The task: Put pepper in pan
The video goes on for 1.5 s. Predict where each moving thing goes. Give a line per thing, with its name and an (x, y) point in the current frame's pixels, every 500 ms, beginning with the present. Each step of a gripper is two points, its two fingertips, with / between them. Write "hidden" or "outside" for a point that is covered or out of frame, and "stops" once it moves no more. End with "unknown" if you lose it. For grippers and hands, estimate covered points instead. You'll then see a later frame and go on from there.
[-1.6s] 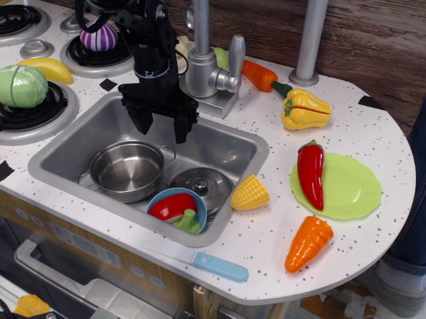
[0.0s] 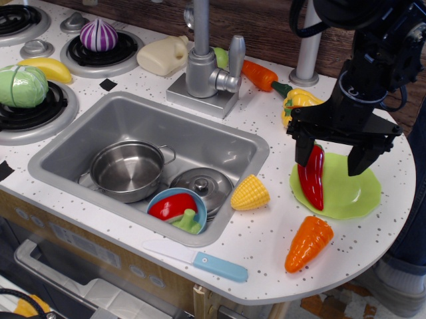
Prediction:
red chili pepper: (311, 174) (309, 174) (288, 145) (216, 93)
light green plate: (335, 186) (333, 186) (328, 186) (324, 187)
black robot gripper: (302, 165)/(353, 175) (292, 174)/(333, 180) (271, 150)/(302, 156) (199, 95)/(226, 108)

